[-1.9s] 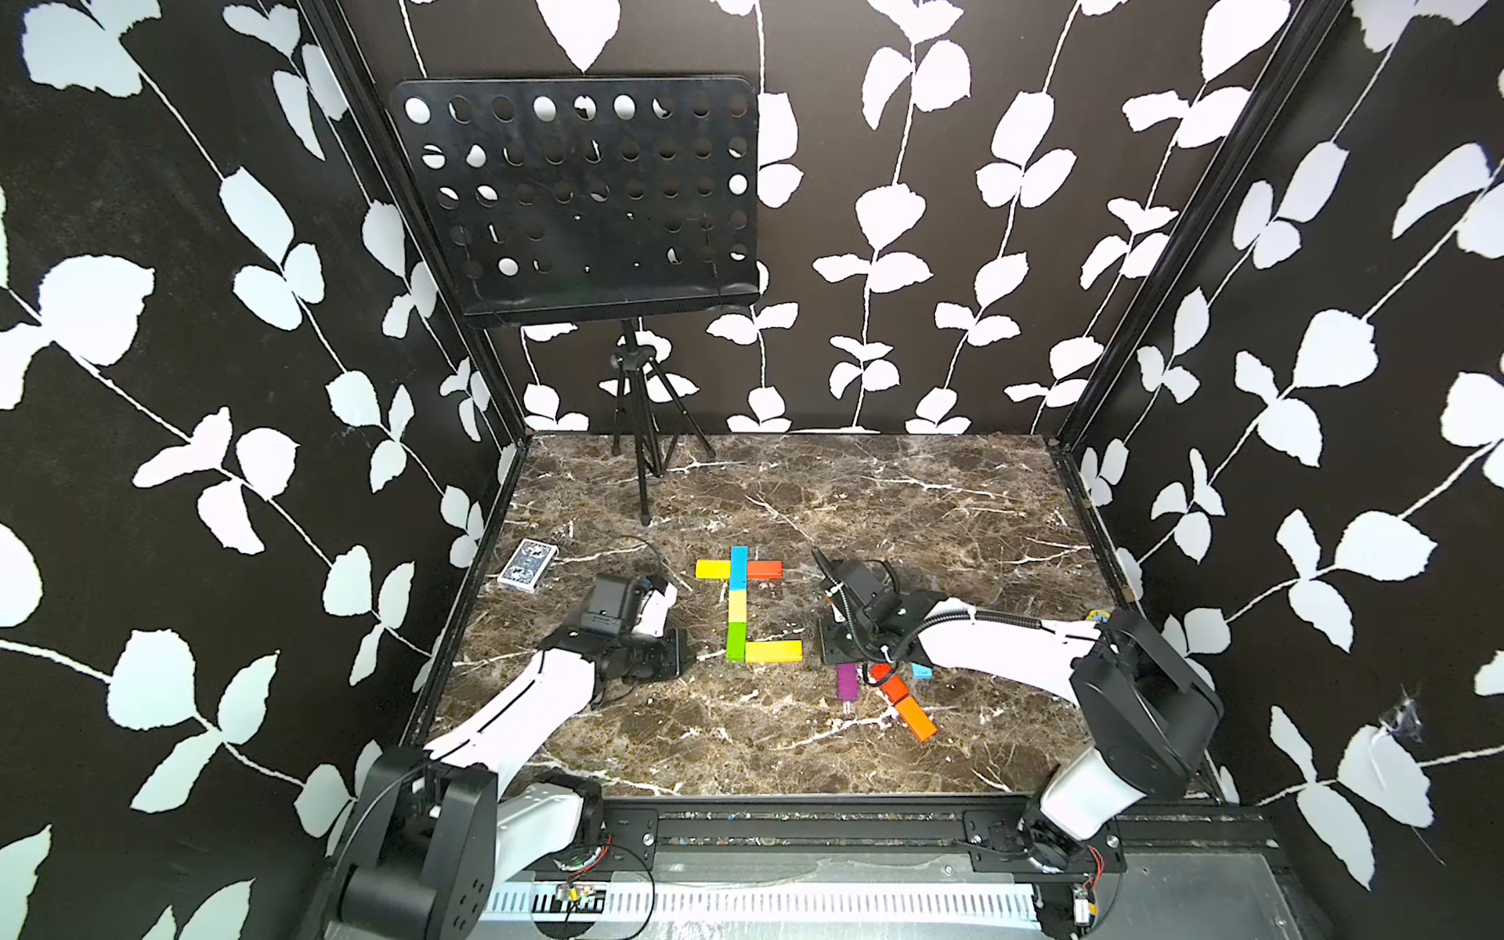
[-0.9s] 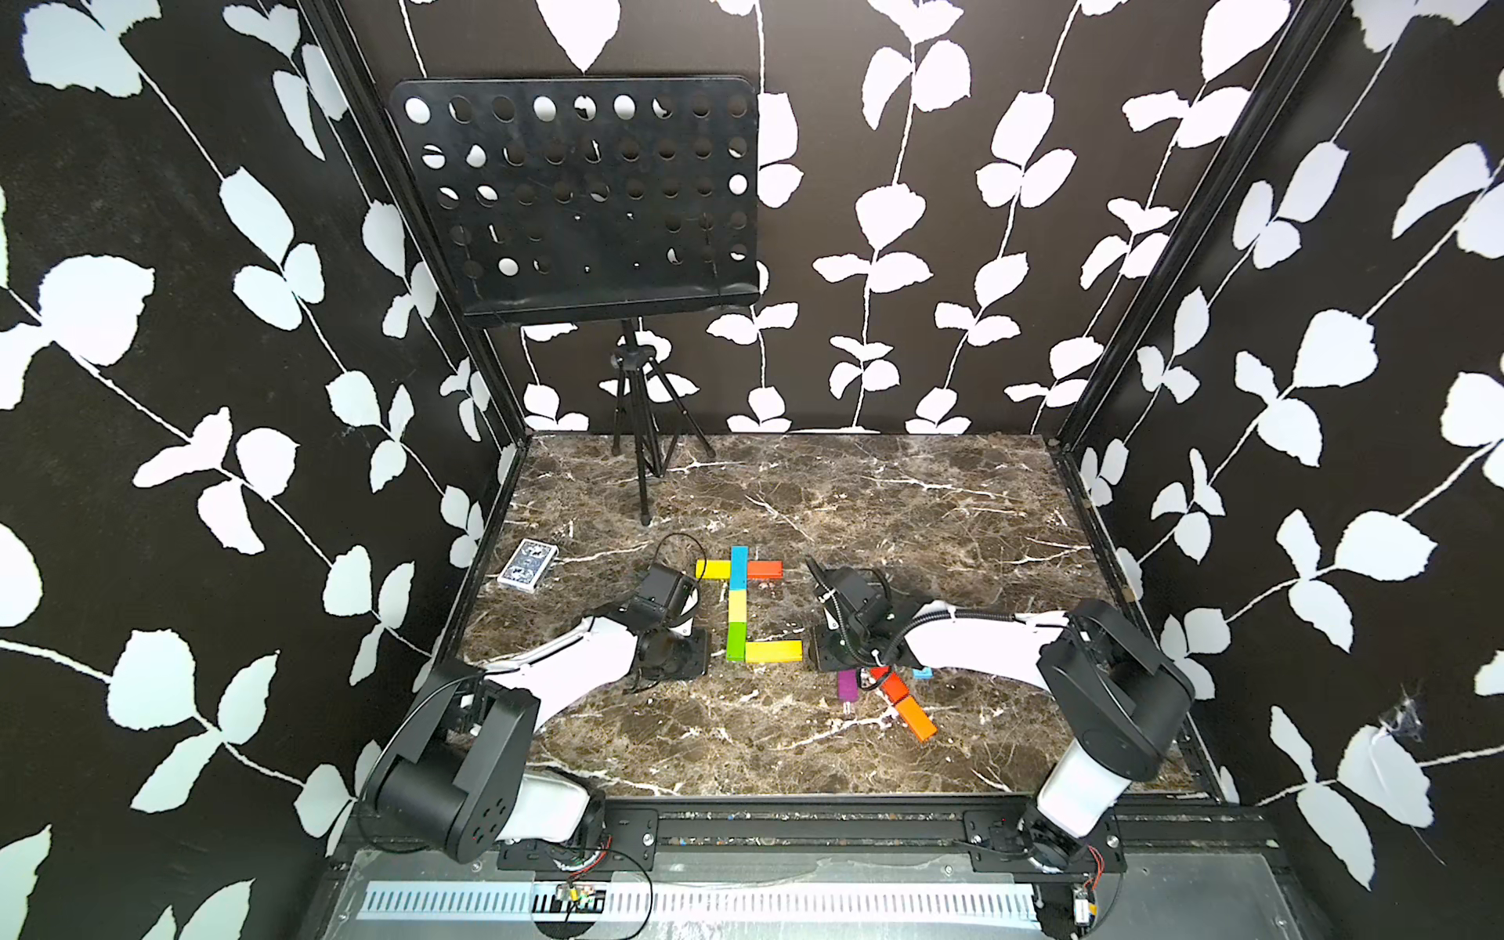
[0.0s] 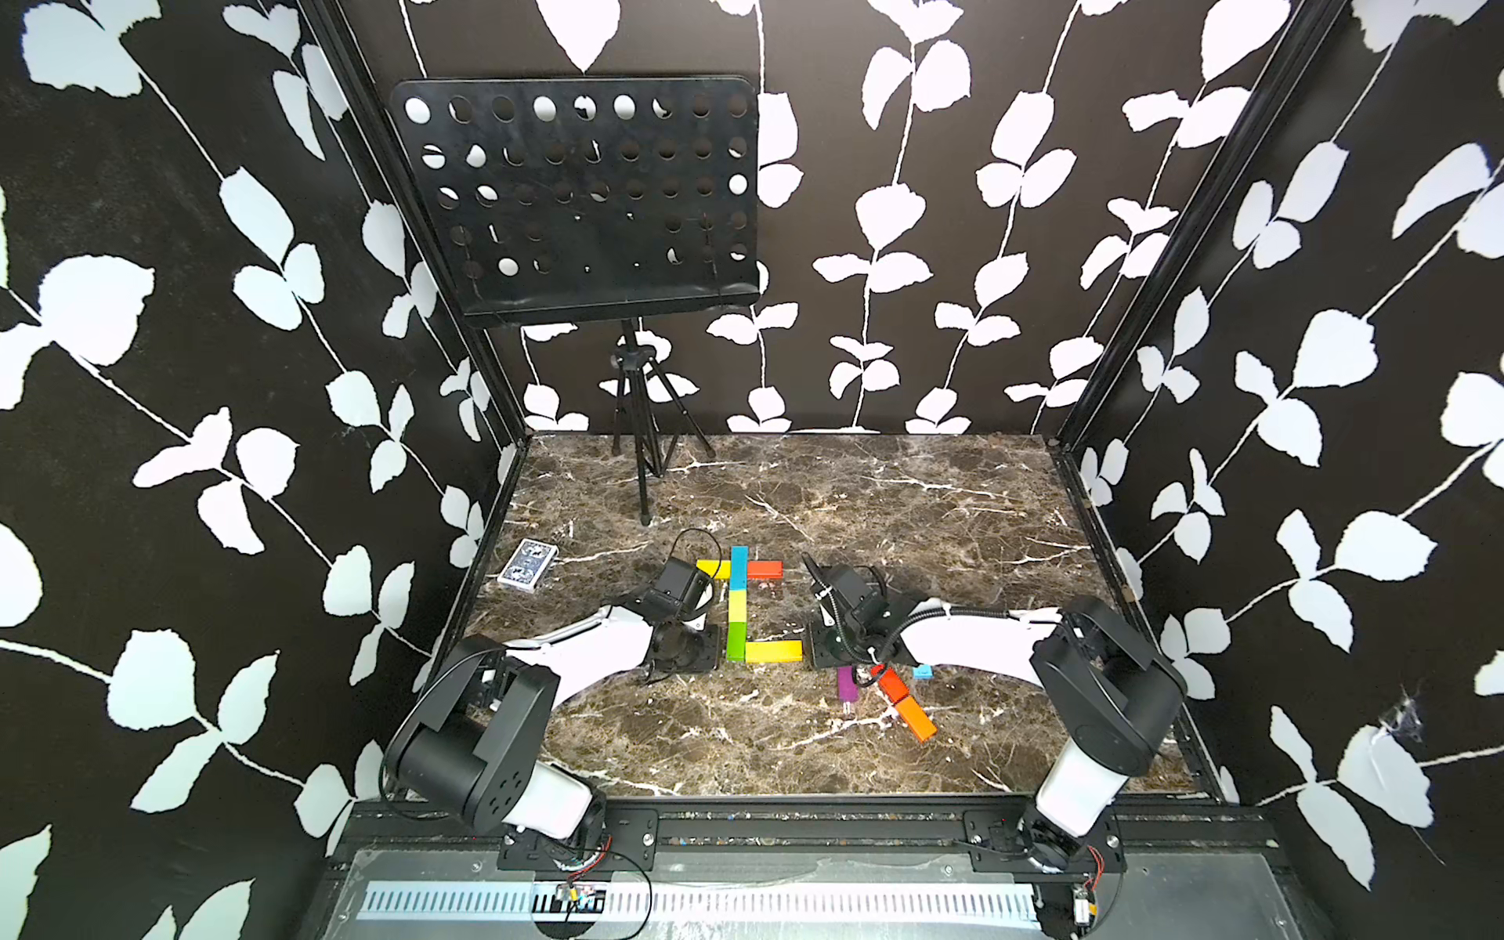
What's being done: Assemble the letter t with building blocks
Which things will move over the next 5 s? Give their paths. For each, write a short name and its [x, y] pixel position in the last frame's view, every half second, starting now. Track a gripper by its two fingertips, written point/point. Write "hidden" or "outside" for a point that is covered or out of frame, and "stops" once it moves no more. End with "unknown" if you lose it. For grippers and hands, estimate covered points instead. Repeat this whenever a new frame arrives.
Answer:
robot's left gripper: [711, 661]/[716, 661] [714, 660]/[722, 660] [714, 661]/[724, 661] [710, 660]/[724, 660] [697, 653]/[714, 654] [663, 591]/[720, 603] [715, 602]/[762, 622] [758, 589]/[796, 614] [745, 587]/[784, 614] [726, 592]/[766, 613] [725, 592]/[766, 613]
robot's right gripper: [802, 650]/[817, 649] [802, 650]/[817, 649] [802, 650]/[817, 649] [802, 650]/[817, 649] [804, 652]/[821, 650] [812, 632]/[843, 627] [850, 647]/[904, 635] [846, 623]/[890, 605] [835, 603]/[862, 595] [823, 604]/[848, 596] [825, 609]/[847, 602]

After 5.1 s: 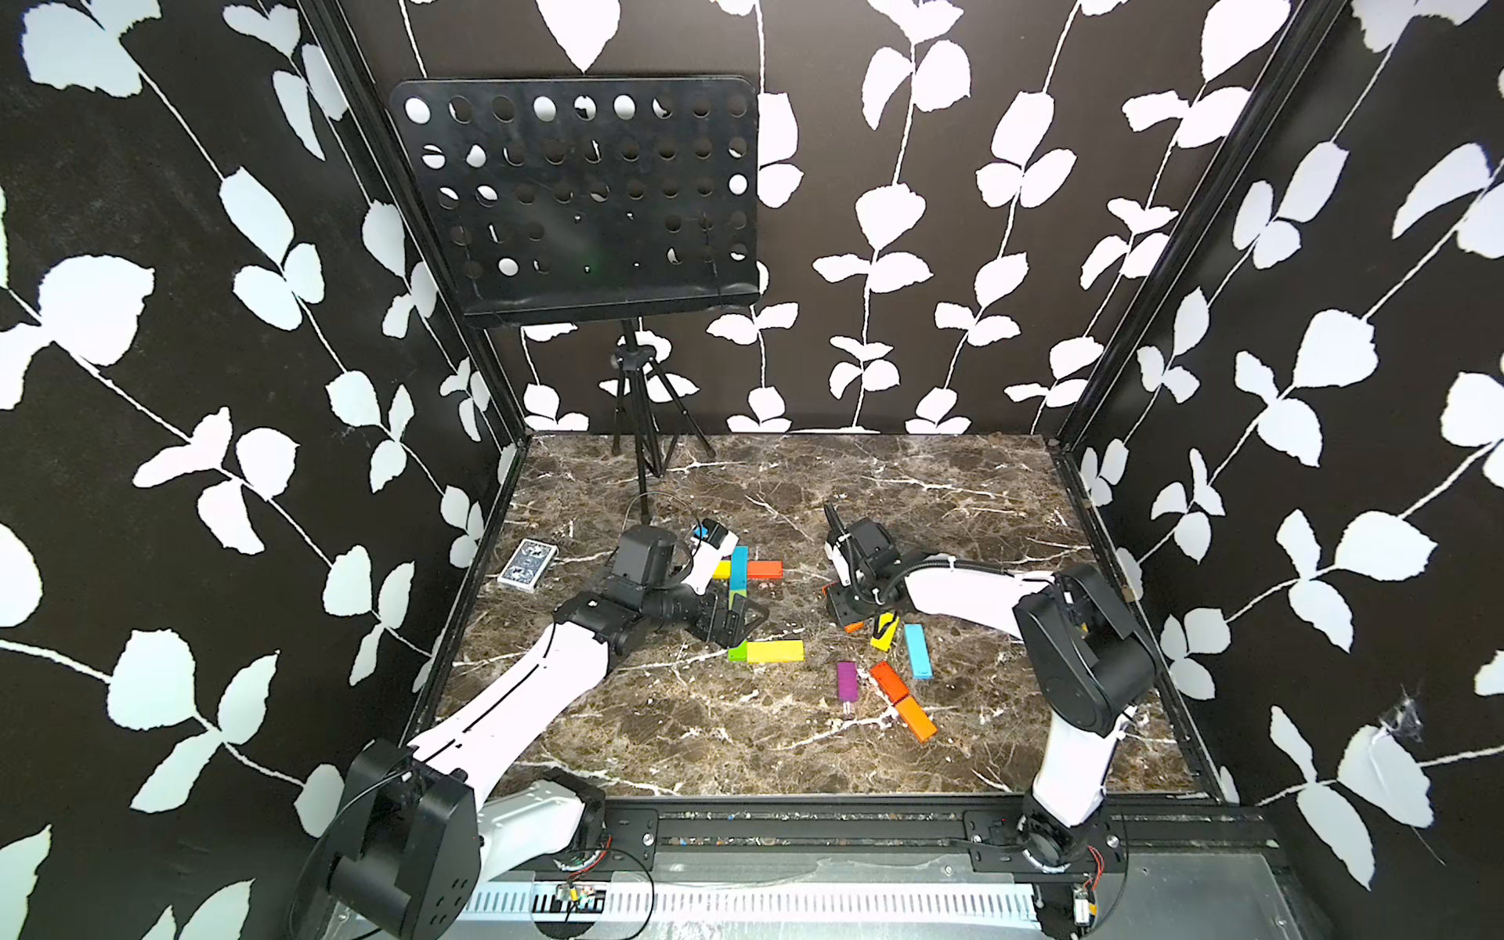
orange block: [841, 606] [844, 600] [847, 594] [853, 586] [863, 577] stops
robot's left gripper: [725, 592]/[766, 613] [724, 593]/[765, 613] [727, 591]/[767, 608] [731, 594]/[770, 609] [736, 592]/[774, 607] [739, 594]/[776, 609] [740, 595]/[776, 609] [741, 596]/[777, 610] [742, 594]/[780, 609] [757, 586]/[798, 607] [802, 631]/[842, 646]
robot's right gripper: [826, 609]/[847, 602] [829, 606]/[845, 601] [828, 594]/[841, 592] [845, 576]/[858, 576] [851, 571]/[864, 571] [855, 566]/[868, 567] [855, 566]/[869, 566] [850, 565]/[874, 566] [846, 563]/[872, 563] [864, 561]/[893, 562] [887, 619]/[923, 617]

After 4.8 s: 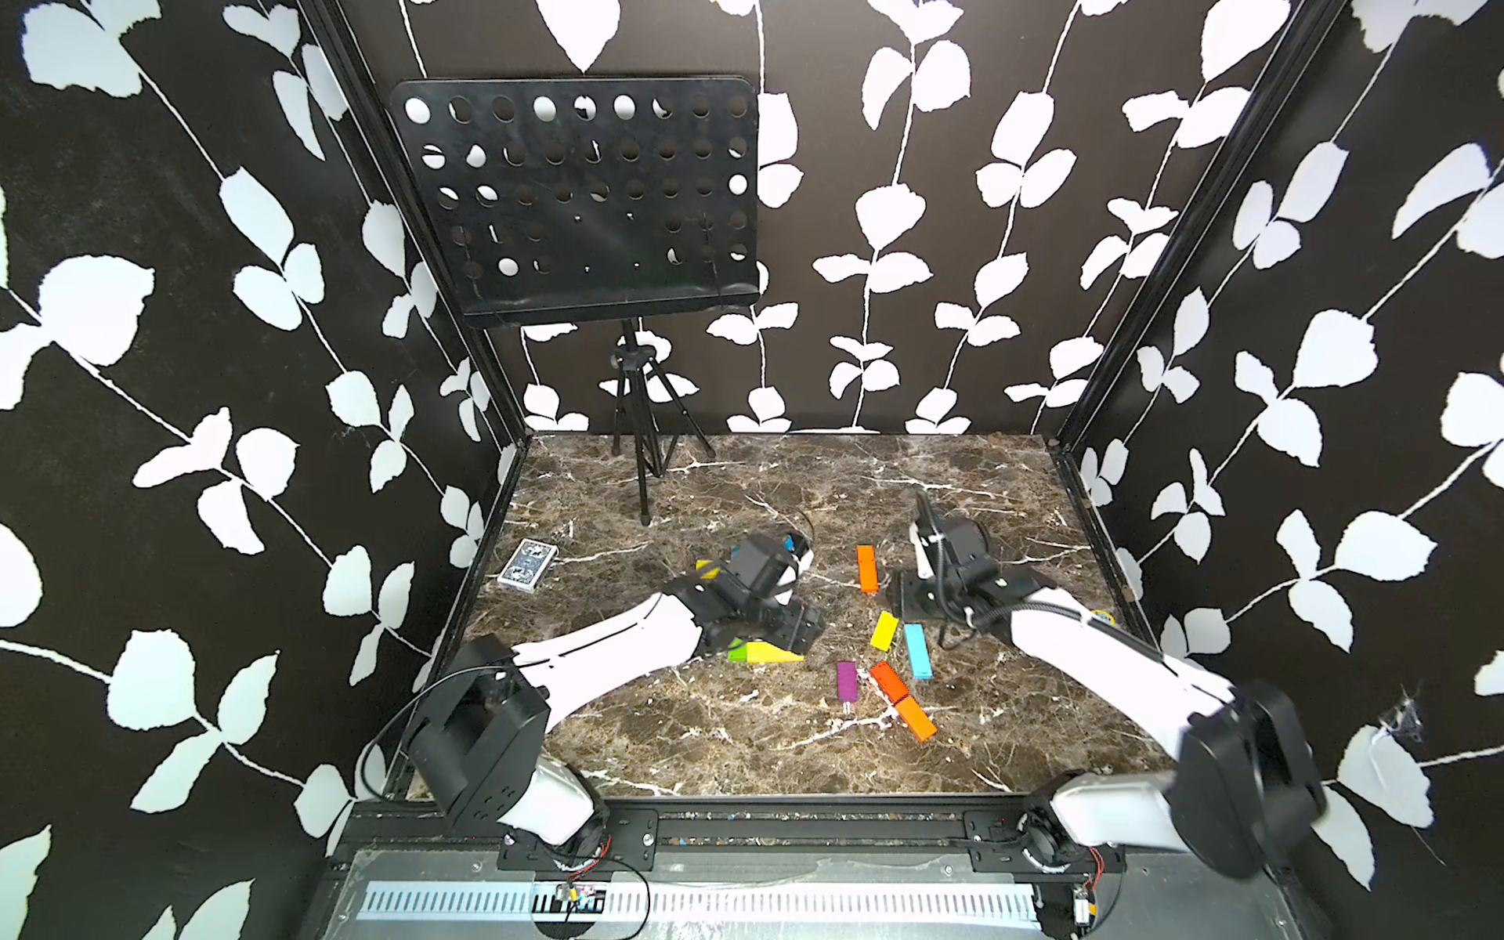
robot's left gripper: [782, 610]/[822, 626] [821, 654]/[853, 665] [837, 664]/[867, 673] [829, 674]/[857, 682] [834, 674]/[862, 682] [832, 677]/[855, 684] [834, 675]/[857, 683] [841, 675]/[857, 681] [853, 669]/[867, 677] [833, 625]/[845, 634] [826, 550]/[836, 561]
robot's right gripper: [884, 591]/[915, 591] [884, 665]/[935, 657] [894, 712]/[940, 700] [896, 728]/[935, 711] [895, 730]/[934, 713] [895, 731]/[934, 714] [894, 732]/[934, 715] [894, 732]/[934, 715] [893, 729]/[936, 715] [902, 675]/[953, 662] [917, 604]/[970, 608]

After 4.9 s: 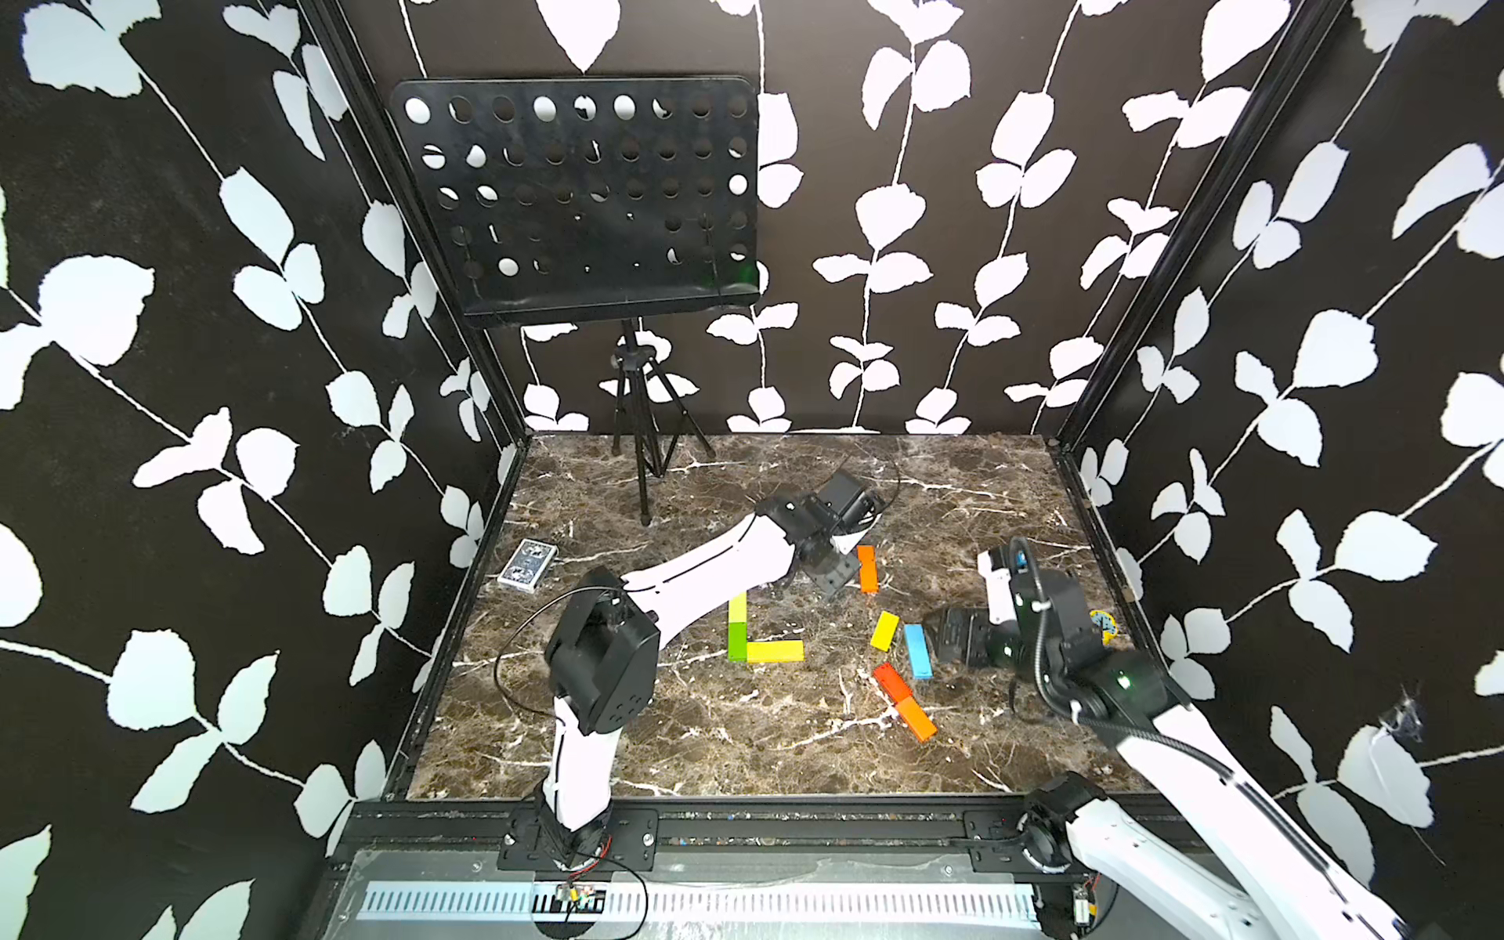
robot's left gripper: [824, 558]/[835, 569] [824, 551]/[830, 563] [831, 547]/[834, 560] [839, 556]/[841, 569] [840, 563]/[842, 575] [841, 565]/[843, 578] [842, 564]/[843, 578] [842, 559]/[844, 583] [844, 557]/[847, 586] [843, 516]/[850, 527] [820, 566]/[820, 566]
robot's right gripper: [920, 619]/[975, 620] [909, 561]/[957, 567] [902, 570]/[943, 575] [900, 581]/[940, 580] [906, 594]/[947, 593] [908, 592]/[949, 592] [908, 595]/[948, 595] [907, 595]/[947, 596] [908, 595]/[947, 595] [906, 597]/[945, 600] [891, 605]/[923, 612]

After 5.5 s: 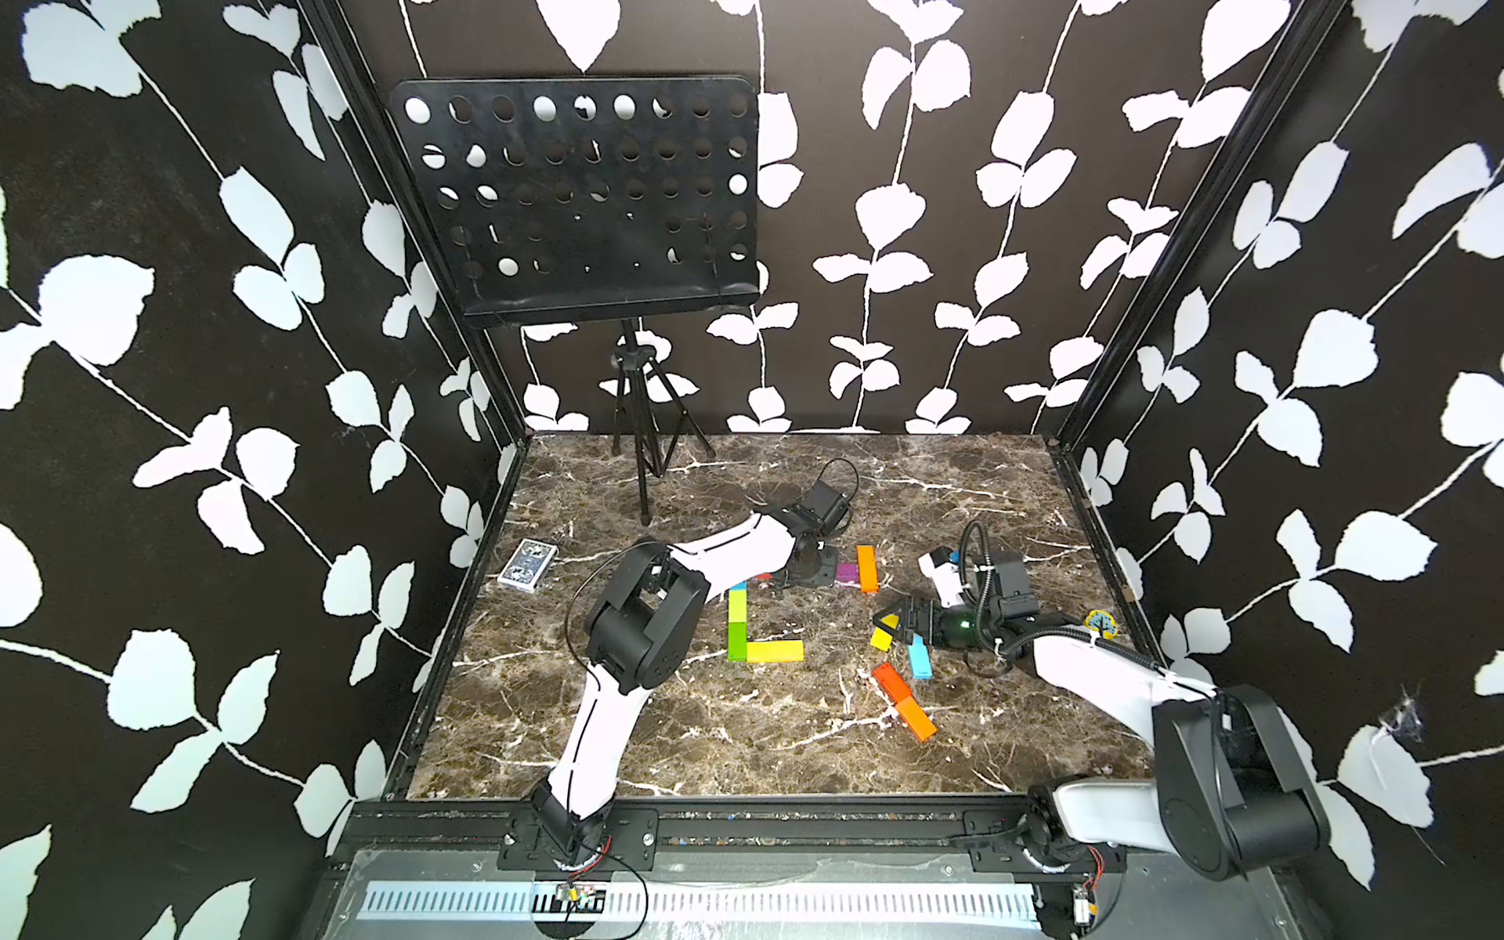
robot's left gripper: [813, 576]/[813, 576] [812, 576]/[813, 576] [813, 574]/[817, 575] [812, 574]/[818, 575] [811, 573]/[820, 575] [811, 573]/[822, 574] [813, 572]/[824, 573] [803, 569]/[815, 571] [843, 561]/[861, 566] [874, 601]/[894, 608] [883, 625]/[904, 635]
robot's right gripper: [872, 620]/[905, 626] [874, 618]/[908, 624] [873, 620]/[908, 626] [873, 616]/[907, 622] [873, 617]/[907, 622] [873, 617]/[907, 623] [873, 617]/[907, 623] [880, 615]/[917, 619] [898, 617]/[935, 623] [914, 649]/[952, 656] [917, 662]/[956, 668]

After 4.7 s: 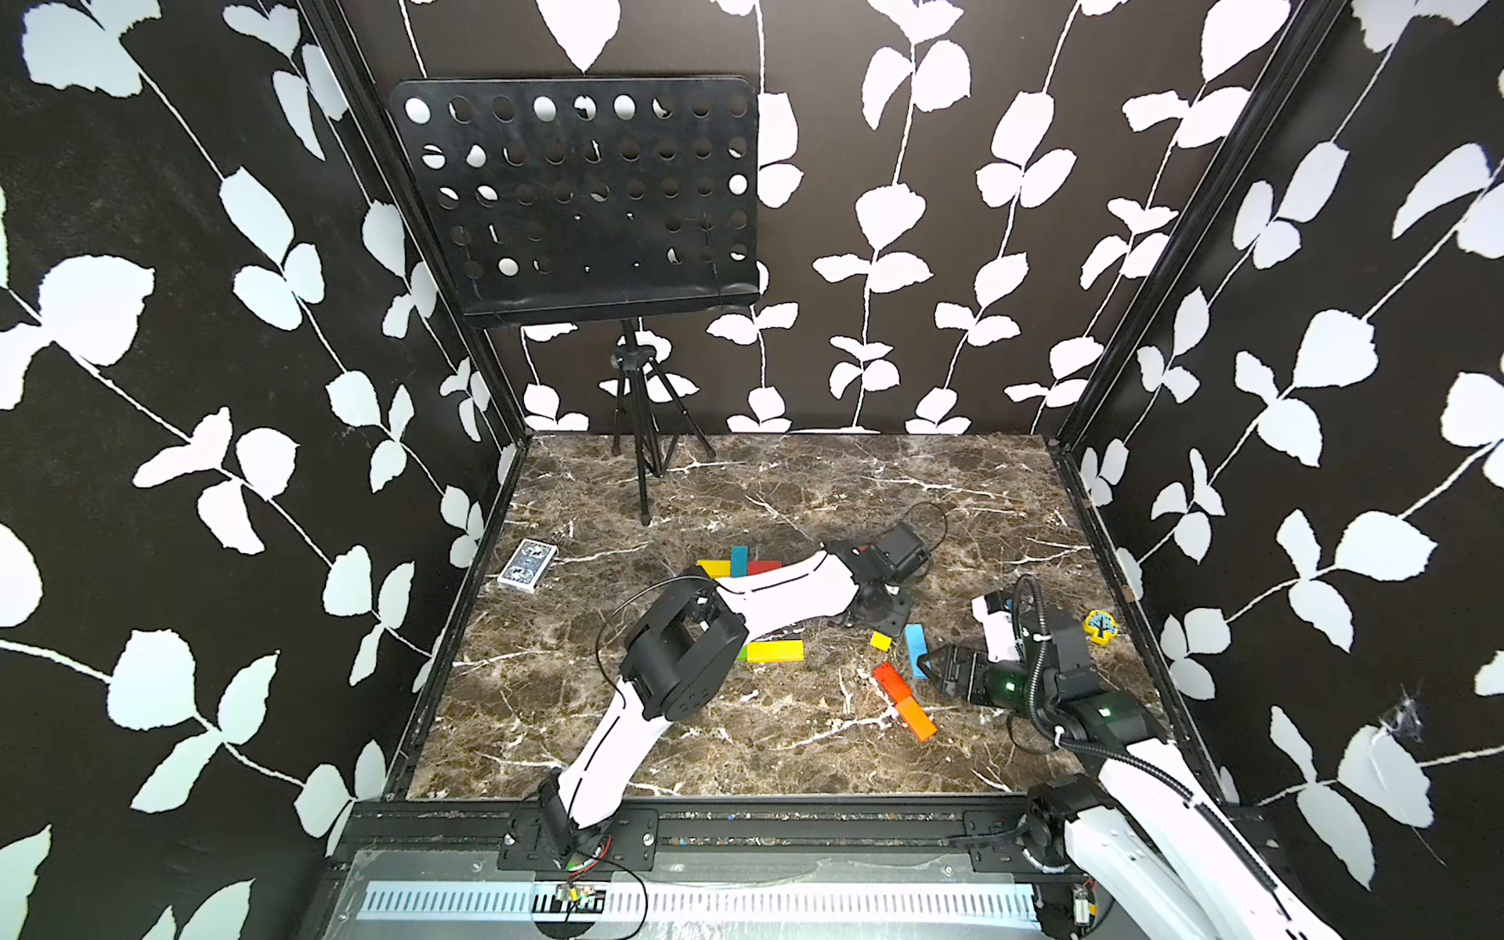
short yellow block: [884, 630] hidden hidden hidden [884, 632] [889, 617] [907, 573] [919, 553] [920, 558] [909, 571] [905, 571]
robot's left gripper: [876, 614]/[897, 622] [877, 626]/[900, 636] [873, 627]/[896, 638] [874, 626]/[896, 636] [881, 625]/[894, 631] [886, 613]/[899, 622] [905, 542]/[914, 554] [915, 553]/[922, 565] [923, 552]/[929, 565] [910, 567]/[914, 580] [904, 562]/[912, 587]
robot's right gripper: [916, 660]/[954, 666] [917, 663]/[957, 670] [917, 664]/[957, 670] [917, 664]/[957, 670] [916, 666]/[957, 672] [914, 652]/[956, 659] [913, 612]/[958, 619] [923, 598]/[968, 602] stops

